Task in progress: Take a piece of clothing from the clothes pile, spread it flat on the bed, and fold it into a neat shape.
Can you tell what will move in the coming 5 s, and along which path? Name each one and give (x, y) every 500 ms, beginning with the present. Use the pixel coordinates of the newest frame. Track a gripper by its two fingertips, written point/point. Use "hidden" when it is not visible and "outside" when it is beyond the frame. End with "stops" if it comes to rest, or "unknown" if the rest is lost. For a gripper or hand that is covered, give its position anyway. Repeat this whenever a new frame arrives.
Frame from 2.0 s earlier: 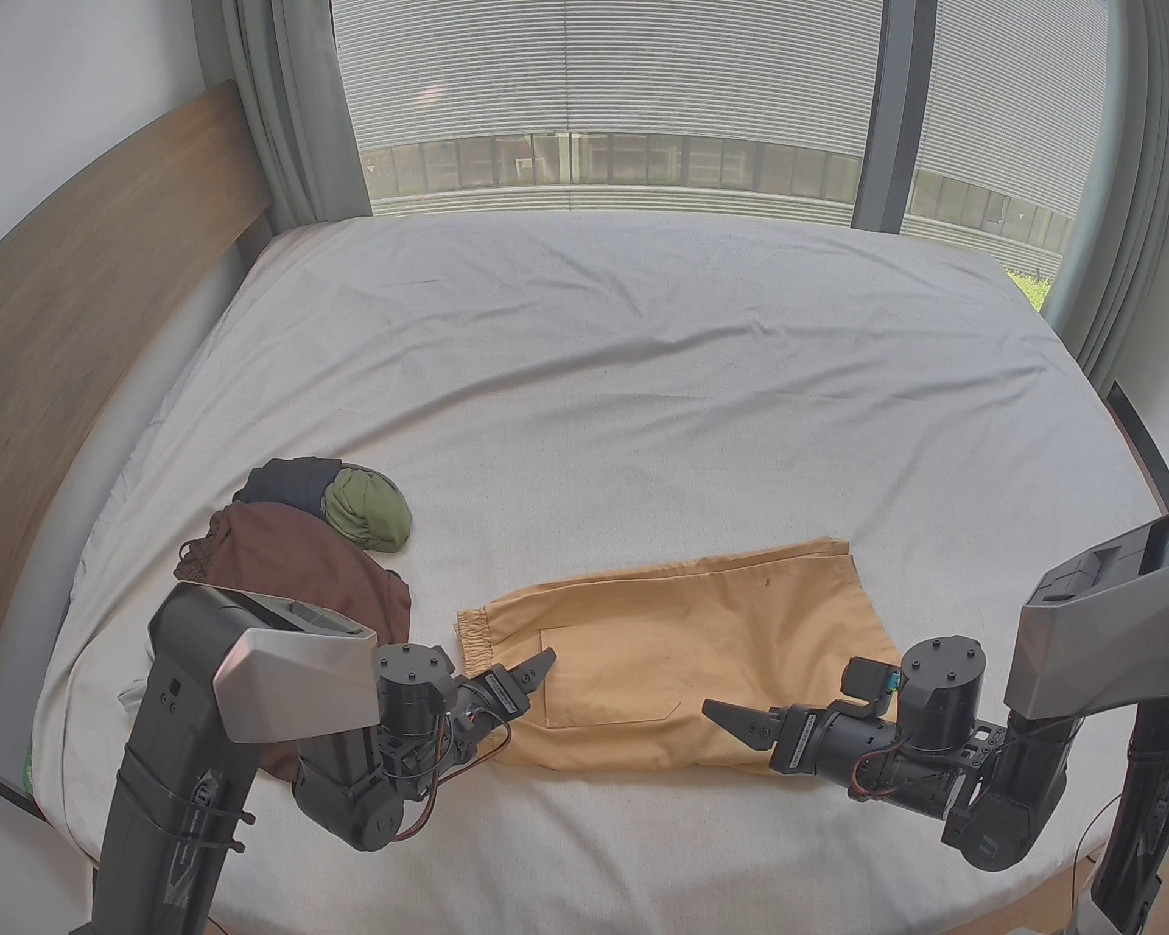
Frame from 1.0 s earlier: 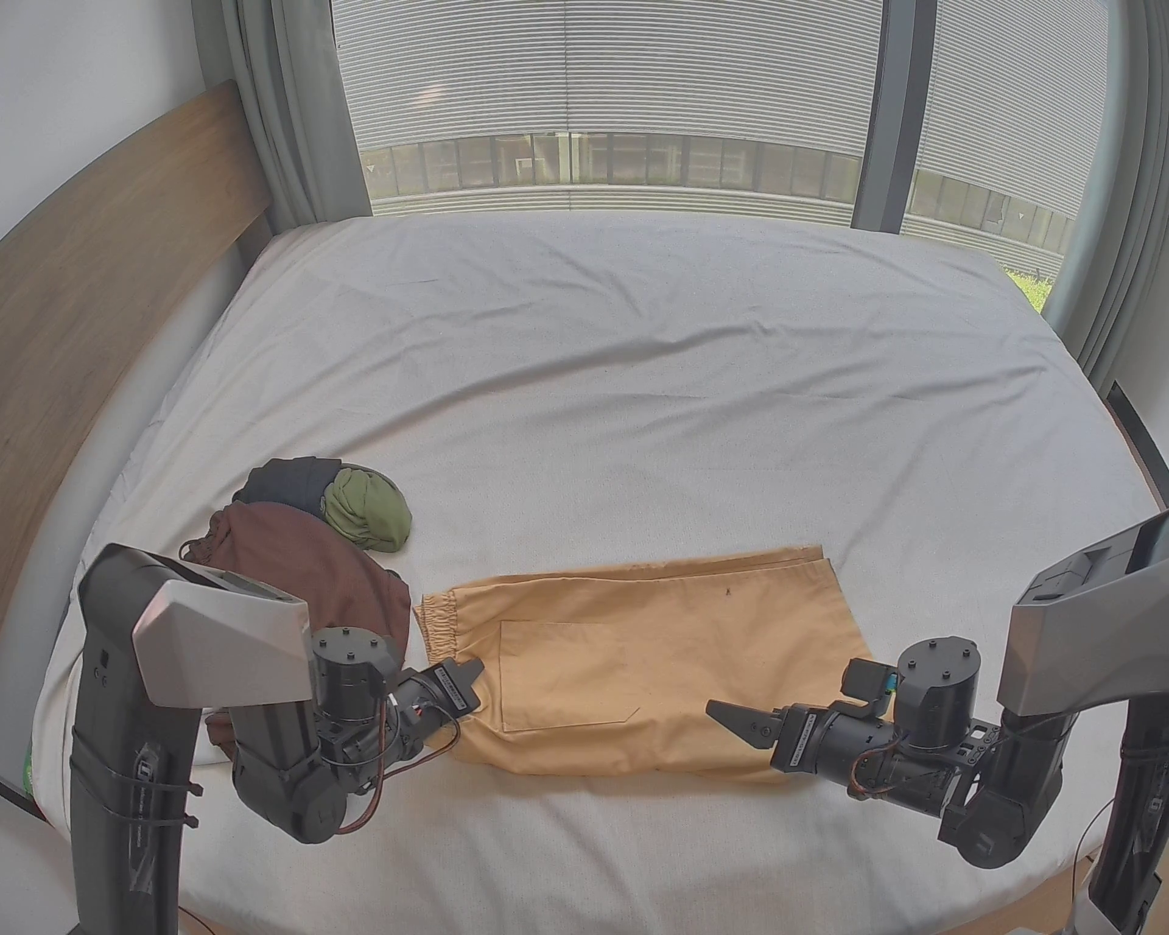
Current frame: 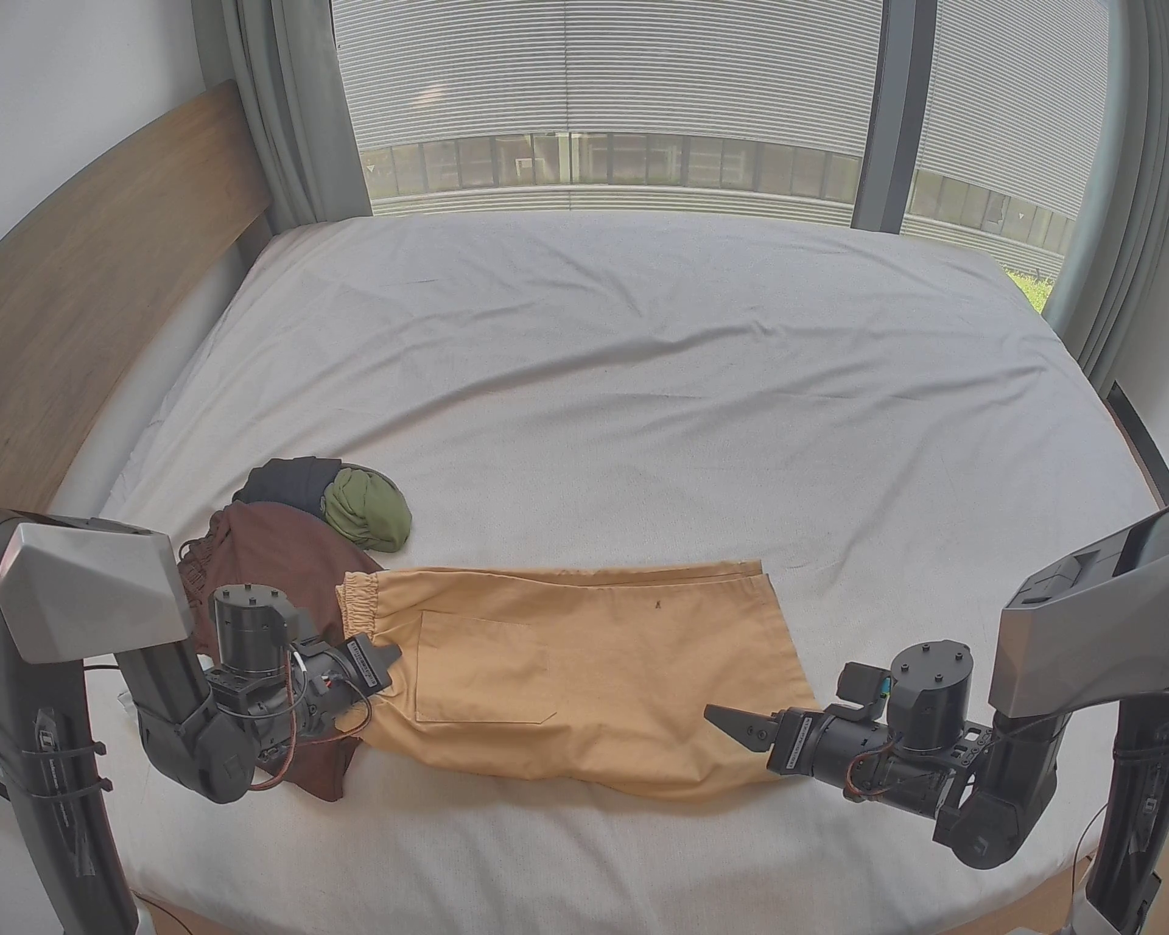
tan shorts: (579, 678) (607, 678) (636, 676) (664, 672) (681, 672) (694, 673) (699, 677) stops
robot's left gripper: (386, 652)/(395, 647) (420, 636)/(430, 632) (504, 622)/(515, 618) (581, 599)/(593, 594) (635, 608)/(647, 603) (687, 620)/(699, 615) (730, 631)/(742, 627) (730, 643)/(742, 639) (693, 642)/(775, 615) (626, 641)/(712, 621) (516, 621)/(599, 602)
robot's right gripper: (711, 704)/(774, 711) (715, 697)/(778, 706) (749, 667)/(807, 682) (764, 645)/(819, 663) (782, 623)/(834, 644) (801, 597)/(851, 622) (816, 580)/(864, 608) (817, 579)/(865, 607) (816, 581)/(864, 609) (812, 592)/(861, 619) (802, 608)/(852, 633)

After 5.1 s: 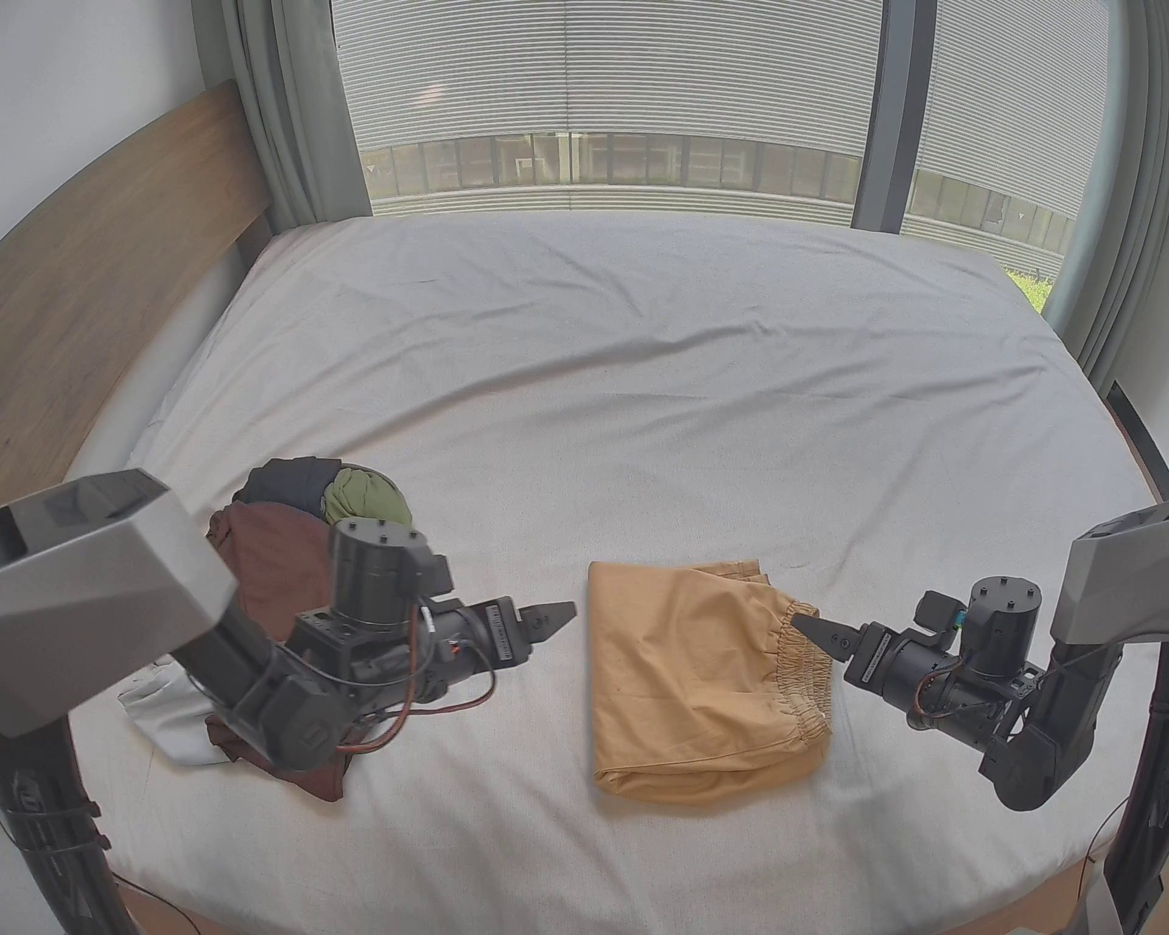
robot's left gripper: (490, 626)/(572, 607) (349, 662)/(416, 669) (293, 683)/(356, 715) (289, 703)/(350, 739) (291, 704)/(352, 741) (293, 709)/(354, 746) (295, 714)/(356, 752) stops
robot's right gripper: (798, 613)/(849, 637) (785, 637)/(838, 658) (782, 662)/(836, 681) (787, 686)/(841, 706) (772, 709)/(826, 727) (743, 720)/(798, 738) (734, 719)/(789, 738) (733, 721)/(788, 739) (758, 735)/(765, 737) (753, 735)/(761, 737) (742, 683)/(750, 685)

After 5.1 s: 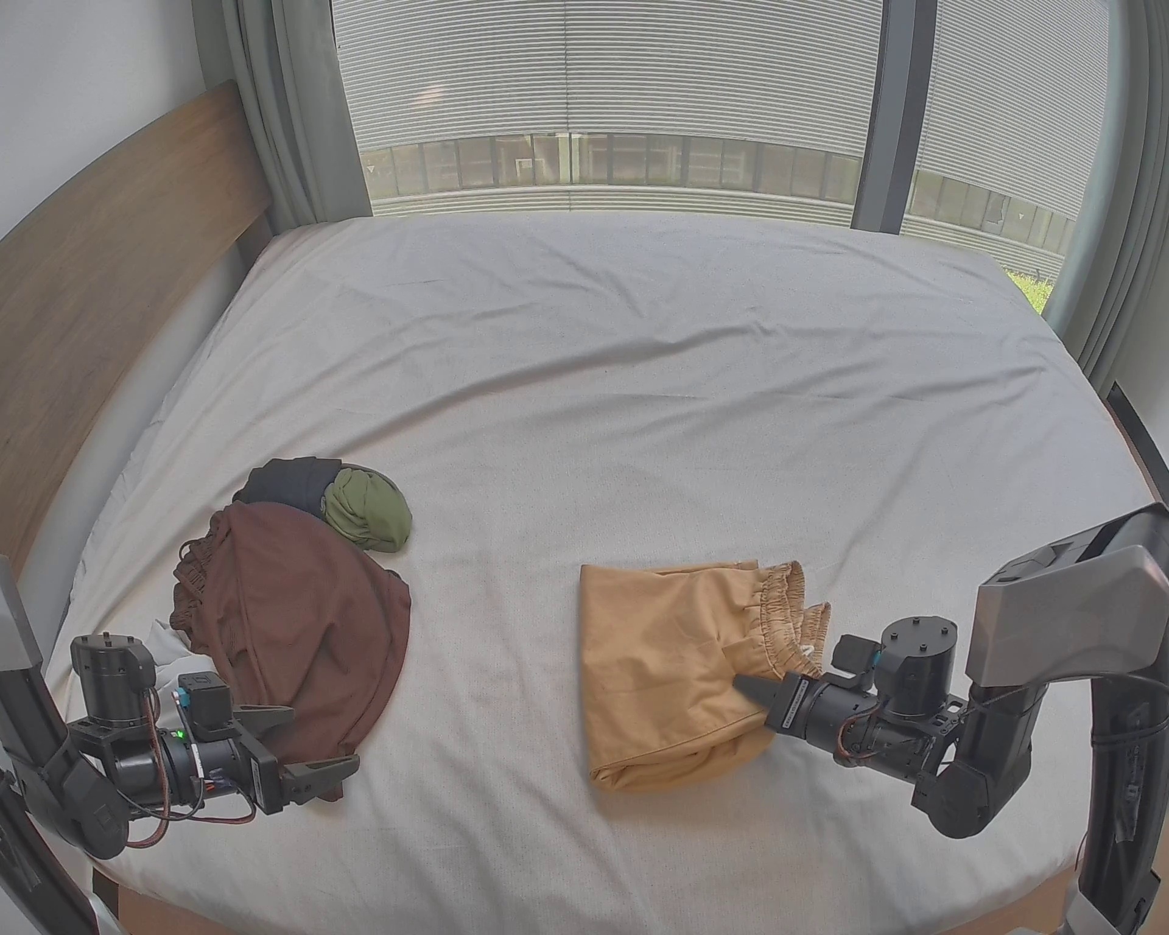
tan shorts: (690, 668) (685, 637) (674, 586) (660, 536) (647, 486) (632, 457) (620, 441) (613, 421) (616, 435) (627, 473) (637, 511)
robot's right gripper: (739, 675)/(747, 678) (724, 618)/(732, 621) (709, 541)/(716, 543) (685, 482)/(693, 486) (678, 419)/(685, 424) (660, 393)/(668, 398) (646, 387)/(653, 392) (637, 346)/(644, 351) (646, 436)/(652, 440) (666, 524)/(673, 528) (682, 536)/(689, 540)

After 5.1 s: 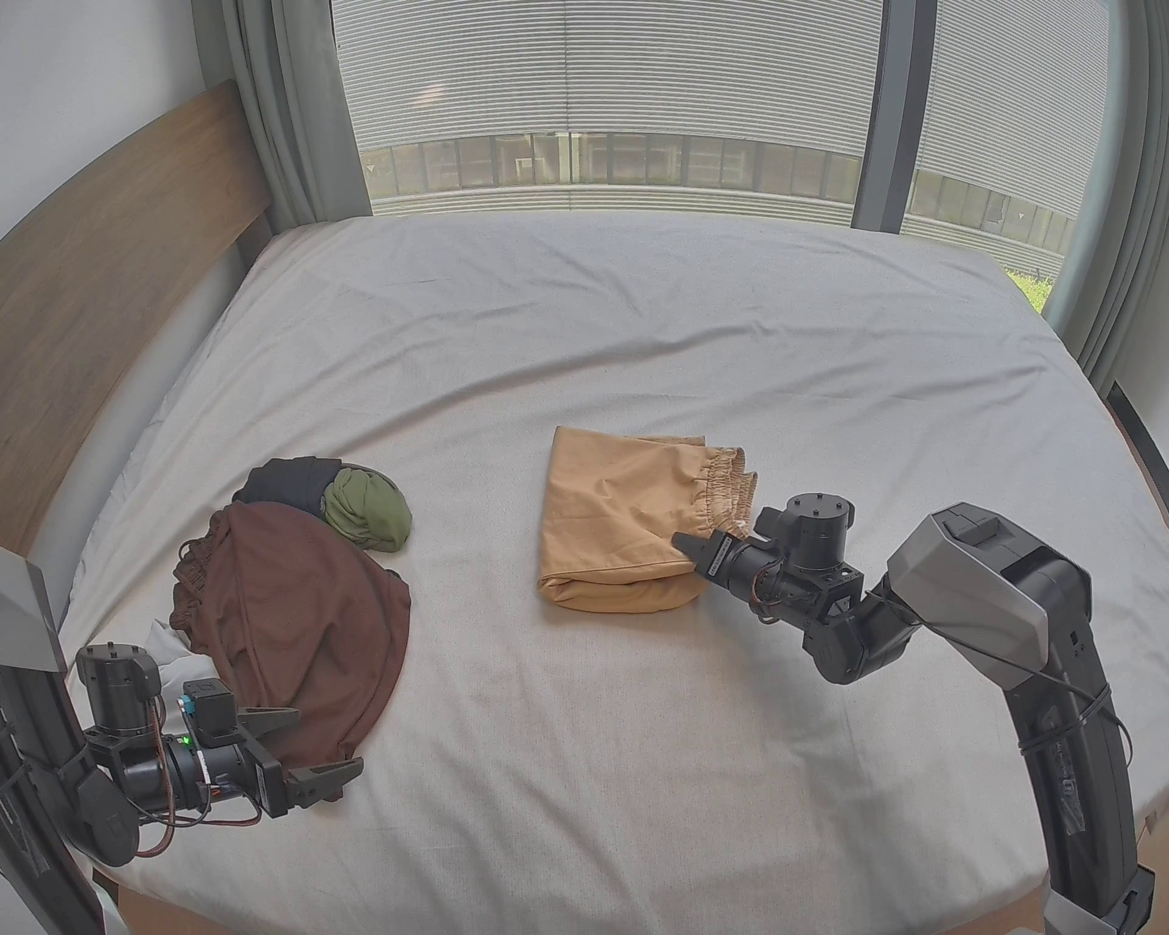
robot's left gripper: (298, 712)/(357, 760) (296, 709)/(356, 758) (296, 707)/(356, 755) (297, 700)/(357, 749) (301, 706)/(360, 754) (301, 702)/(360, 750) (313, 686)/(372, 737) (311, 723)/(370, 793) (267, 767)/(326, 866) (238, 812)/(296, 925) (208, 846)/outside
robot's right gripper: (679, 533)/(694, 541) (702, 546)/(753, 572) (730, 476)/(781, 504) (675, 471)/(726, 495) (666, 531)/(717, 550) (673, 534)/(724, 554) (720, 502)/(774, 522) (813, 568)/(870, 559) (968, 576)/(1012, 557) (1085, 635)/(1114, 605) (1130, 722)/(1157, 677)

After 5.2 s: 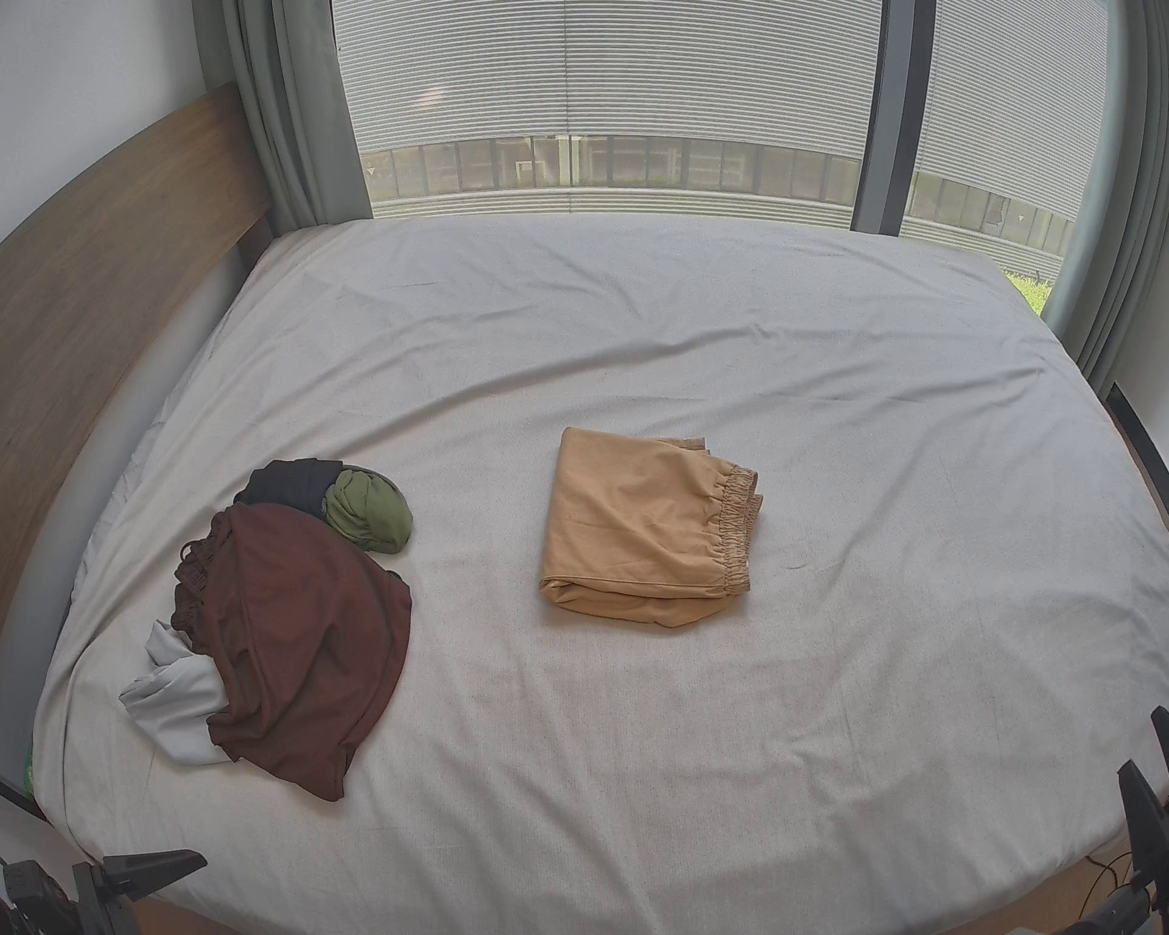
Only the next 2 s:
robot's left gripper: (199, 856)/outside (177, 857)/outside (133, 819)/(201, 925) (82, 785)/(163, 855) (53, 782)/(137, 831)
robot's right gripper: (1129, 755)/(1158, 705) (1159, 760)/outside (1131, 781)/(1165, 718) (1123, 759)/outside (1112, 770)/outside

